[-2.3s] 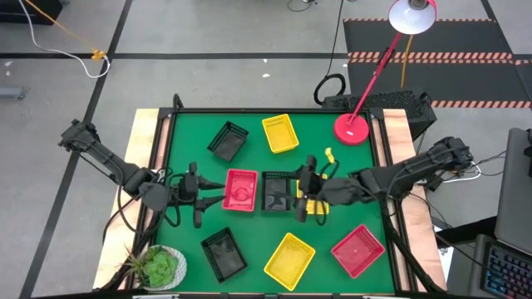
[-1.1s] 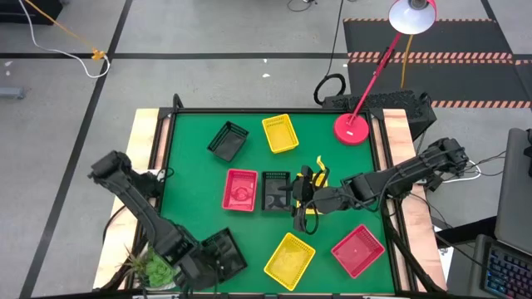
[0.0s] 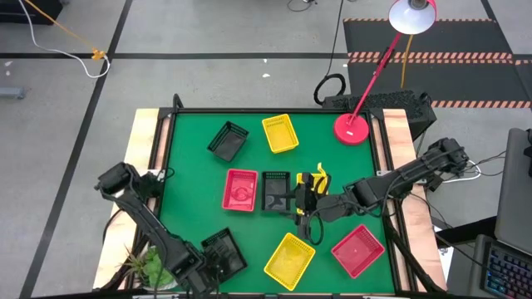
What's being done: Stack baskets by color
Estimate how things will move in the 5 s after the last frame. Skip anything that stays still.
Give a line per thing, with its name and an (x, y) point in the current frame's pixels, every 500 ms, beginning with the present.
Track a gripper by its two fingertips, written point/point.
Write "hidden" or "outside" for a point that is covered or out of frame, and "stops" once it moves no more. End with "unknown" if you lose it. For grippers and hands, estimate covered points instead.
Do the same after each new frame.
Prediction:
black plastic basket: (224, 254) (224, 253) (225, 250) (227, 246) (231, 233) (237, 212) (244, 200) (249, 197) (251, 195) stops
robot's left gripper: (215, 261)/(208, 268) (215, 262)/(212, 264) (215, 262)/(214, 263) (217, 260)/(216, 260) (218, 244)/(218, 245) (228, 223)/(228, 223) (235, 211)/(235, 211) (241, 209)/(241, 210) (242, 207)/(242, 208) (243, 208)/(243, 208) (247, 203)/(243, 213)
robot's right gripper: (277, 212)/(279, 197) (277, 212)/(279, 197) (278, 214)/(280, 199) (280, 217)/(282, 201) (281, 220)/(284, 205) (277, 209)/(282, 195) (262, 191)/(268, 177) (259, 187)/(266, 174) (261, 187)/(267, 177) (264, 184)/(264, 182) (264, 184)/(264, 183)

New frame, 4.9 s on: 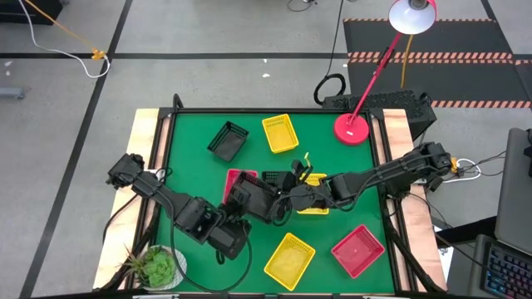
black plastic basket: (253, 197) (254, 200) (256, 200) (258, 195) (262, 187) (265, 184) (269, 184) (272, 186) stops
robot's left gripper: (247, 205)/(244, 211) (241, 203)/(240, 216) (226, 192)/(227, 201) (233, 204)/(233, 211) (222, 194)/(222, 202) (218, 192)/(218, 199) stops
robot's right gripper: (264, 184)/(265, 183) (264, 187)/(264, 186) (268, 187)/(268, 187) (274, 182)/(274, 182) (284, 176)/(284, 176) (280, 180)/(280, 180) (284, 181)/(284, 181) (289, 183)/(289, 183) stops

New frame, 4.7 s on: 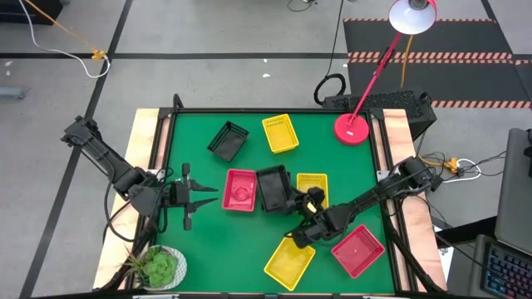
robot's right gripper: (288, 187)/(288, 187) (287, 187)/(289, 186) (284, 190)/(289, 189) (273, 211)/(276, 205) (273, 214)/(274, 207) (269, 211)/(269, 204) (267, 209)/(267, 208) (267, 204)/(267, 204) (271, 203)/(271, 203) (271, 206)/(271, 204) (266, 206)/(267, 200)

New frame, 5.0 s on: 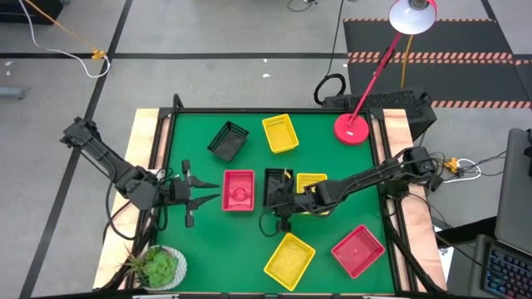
robot's left gripper: (220, 187)/(221, 195) (222, 183)/(222, 190) (224, 176)/(225, 184) (224, 177)/(225, 184) (223, 177)/(225, 184) (223, 177)/(225, 184) (223, 177)/(225, 184) (224, 181)/(225, 188) (225, 186)/(225, 193) (223, 172)/(224, 179) (226, 179)/(227, 187)
robot's right gripper: (266, 206)/(267, 200) (271, 191)/(271, 188) (266, 188)/(266, 188) (265, 187)/(265, 186) (263, 189)/(263, 189) (267, 190)/(267, 190) (285, 195)/(285, 194) (309, 190)/(309, 189) (319, 187)/(319, 186) (317, 189)/(317, 188) (314, 191)/(314, 190)

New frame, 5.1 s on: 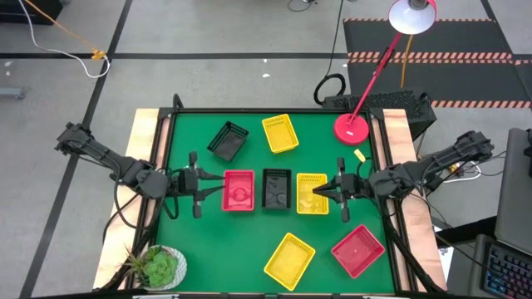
yellow plastic basket: (289, 261) (289, 261) (289, 261) (289, 261) (289, 261) (289, 261) (290, 261) (291, 257) (291, 255) (294, 246) (297, 231)
robot's left gripper: (226, 179)/(227, 186) (236, 193)/(236, 202) (253, 224)/(248, 235) (264, 249)/(258, 256) (273, 256)/(265, 259) (276, 258)/(267, 258) (272, 259)/(269, 259) (274, 260)/(273, 260) (275, 262)/(275, 262) (278, 255)/(278, 255) (283, 242)/(283, 242)

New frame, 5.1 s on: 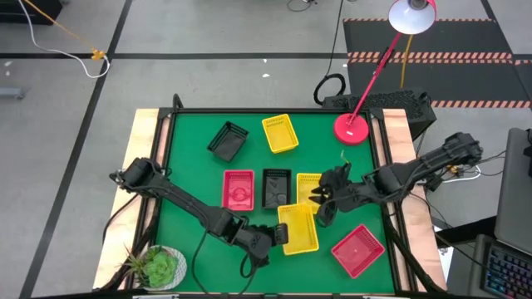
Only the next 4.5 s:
yellow plastic basket: (298, 228) (298, 218) (299, 217) (299, 216) (303, 215) (304, 217) (300, 211) (308, 191) (312, 188) (313, 190)
robot's left gripper: (283, 239)/(283, 239) (285, 230)/(285, 230) (286, 229)/(286, 229) (287, 230)/(287, 230) (290, 225)/(285, 229) (269, 219)/(266, 226) (244, 202)/(244, 211) (238, 199)/(238, 208) (238, 199)/(238, 207) (239, 194)/(239, 203)
robot's right gripper: (309, 198)/(312, 192) (314, 208)/(319, 201) (307, 210)/(311, 203) (307, 205)/(308, 204) (307, 201)/(307, 201) (306, 200)/(306, 200) (305, 194)/(305, 194) (317, 175)/(317, 175) (327, 178)/(327, 178) (323, 182)/(323, 182)

